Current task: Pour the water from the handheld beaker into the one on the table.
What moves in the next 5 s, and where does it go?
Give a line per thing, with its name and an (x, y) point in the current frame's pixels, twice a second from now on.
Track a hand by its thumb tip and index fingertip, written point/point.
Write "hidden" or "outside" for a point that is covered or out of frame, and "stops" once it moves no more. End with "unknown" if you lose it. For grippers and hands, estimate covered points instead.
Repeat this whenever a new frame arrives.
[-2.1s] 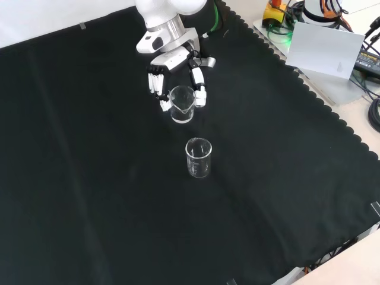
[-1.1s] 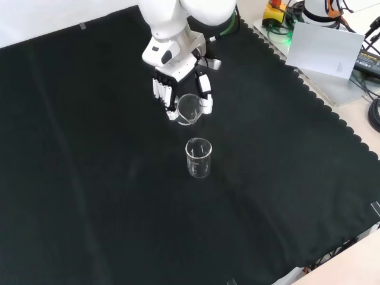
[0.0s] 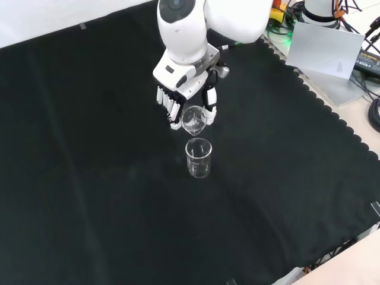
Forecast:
clear glass beaker: (194, 117) (195, 118) (196, 118) (196, 118) (197, 119) (198, 119) stops
white five-fingered robot hand: (208, 122)/(176, 127) (210, 122)/(178, 128) (211, 123)/(179, 130) (211, 123)/(180, 130) (212, 123)/(181, 131) (212, 123)/(182, 132) (213, 123)/(183, 133) stops

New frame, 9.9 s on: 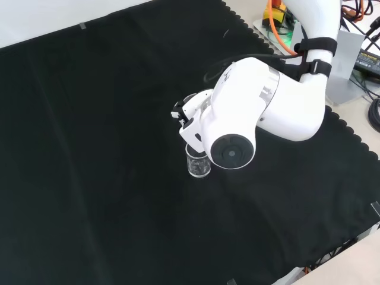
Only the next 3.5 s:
clear glass beaker: (199, 116) (199, 116) (200, 116) (201, 116) (202, 115) (201, 113) (196, 109) (191, 106)
white five-fingered robot hand: (217, 123)/(189, 135) (217, 123)/(189, 135) (218, 123)/(190, 135) (220, 122)/(191, 134) (220, 120)/(191, 132) (218, 117)/(187, 128) (211, 112)/(178, 120) (207, 108)/(172, 115)

